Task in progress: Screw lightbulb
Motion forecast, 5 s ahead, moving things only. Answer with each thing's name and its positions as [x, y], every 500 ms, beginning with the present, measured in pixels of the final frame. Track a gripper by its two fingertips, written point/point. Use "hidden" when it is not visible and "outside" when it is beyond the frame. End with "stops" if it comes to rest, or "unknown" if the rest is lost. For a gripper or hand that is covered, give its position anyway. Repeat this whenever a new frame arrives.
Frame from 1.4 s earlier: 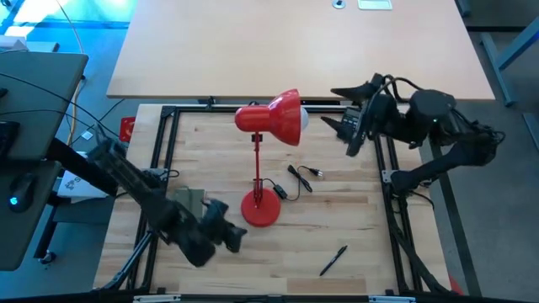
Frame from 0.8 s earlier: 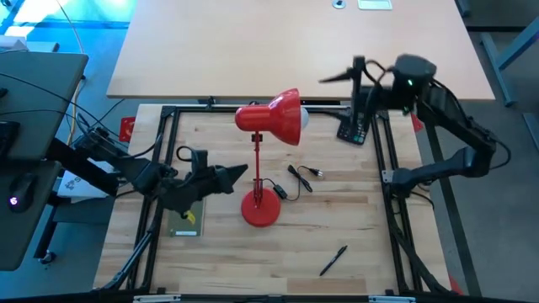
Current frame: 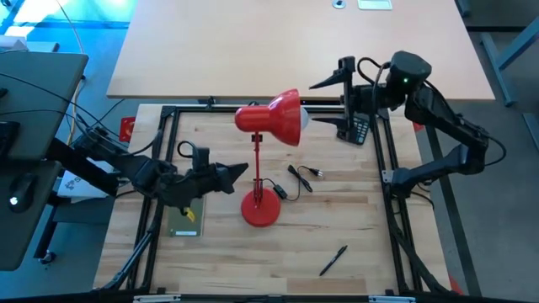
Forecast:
robot's left gripper: [248, 164]/[248, 164] [244, 160]/[244, 160] [244, 138]/[244, 138] [245, 132]/[245, 132] stops
robot's right gripper: [311, 119]/[308, 90] [308, 121]/[307, 93] [301, 128]/[301, 103] [295, 131]/[296, 109] [287, 128]/[289, 107] [288, 127]/[289, 108] [288, 131]/[289, 107] [291, 138]/[287, 115] [291, 132]/[287, 122] [292, 124]/[288, 132] [291, 118]/[287, 131]

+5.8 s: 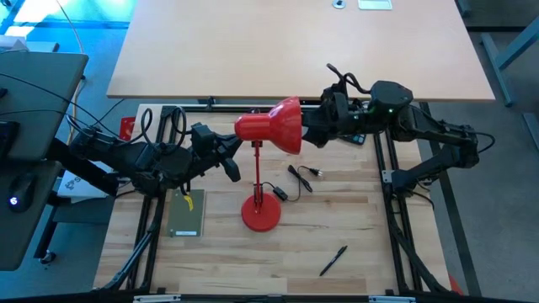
robot's left gripper: [246, 133]/[246, 133] [246, 133]/[246, 133] [246, 133]/[246, 133] [246, 133]/[246, 133] [246, 133]/[246, 133] [246, 134]/[246, 134] [246, 133]/[246, 133] [237, 122]/[237, 122] stops
robot's right gripper: [291, 120]/[287, 130] [293, 122]/[288, 136] [306, 123]/[304, 130] [307, 139]/[303, 109] [305, 132]/[305, 100] [306, 136]/[304, 101] [303, 114]/[310, 83] [299, 127]/[302, 102] [294, 134]/[295, 111] stops

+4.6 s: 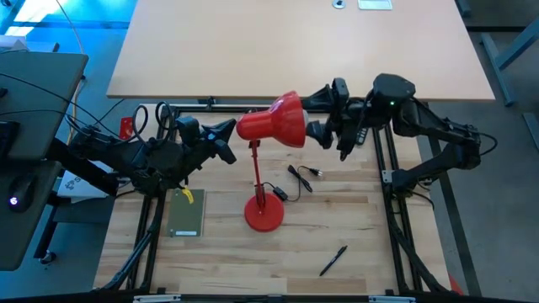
red desk lamp: [269, 158] [269, 159] [269, 159] [269, 159] [268, 159] [268, 162] [267, 169] [267, 175] stops
white lightbulb: [296, 120] [296, 120] [296, 120] [296, 120] [295, 120] [294, 124] [295, 132] [296, 139] stops
robot's right gripper: [292, 130]/[294, 108] [292, 131]/[294, 112] [288, 131]/[290, 112] [287, 132]/[289, 114] [288, 132]/[288, 113] [288, 138]/[287, 115] [290, 150]/[286, 127] [292, 147]/[286, 135] [291, 137]/[287, 143] [290, 129]/[287, 142] [291, 132]/[288, 145]

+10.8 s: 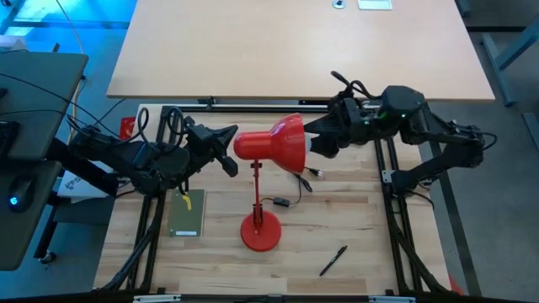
robot's left gripper: [237, 126]/[237, 126] [237, 126]/[237, 126] [237, 126]/[237, 126] [218, 114]/[218, 114] [233, 129]/[233, 129] [255, 129]/[255, 129] stops
robot's right gripper: [302, 129]/[297, 145] [312, 130]/[307, 143] [310, 131]/[305, 144] [314, 132]/[311, 136] [325, 141]/[325, 125] [319, 128]/[325, 94] [300, 148]/[301, 123] [293, 158]/[296, 134] [287, 156]/[291, 133] [288, 152]/[290, 132] [290, 160]/[292, 136]

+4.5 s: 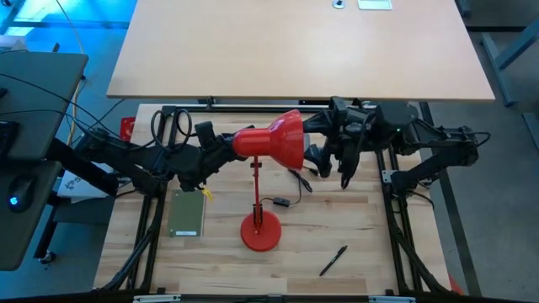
white lightbulb: [296, 141] [296, 141] [296, 141] [296, 143] [295, 143] [297, 149] [298, 149] stops
robot's right gripper: [288, 152]/[290, 132] [290, 160]/[292, 136] [290, 157]/[291, 130] [289, 155]/[293, 136] [288, 148]/[293, 143] [290, 158]/[295, 149] [290, 158]/[295, 149] [290, 166]/[298, 153] [295, 173]/[302, 148] [319, 165]/[326, 130] [352, 154]/[337, 124]

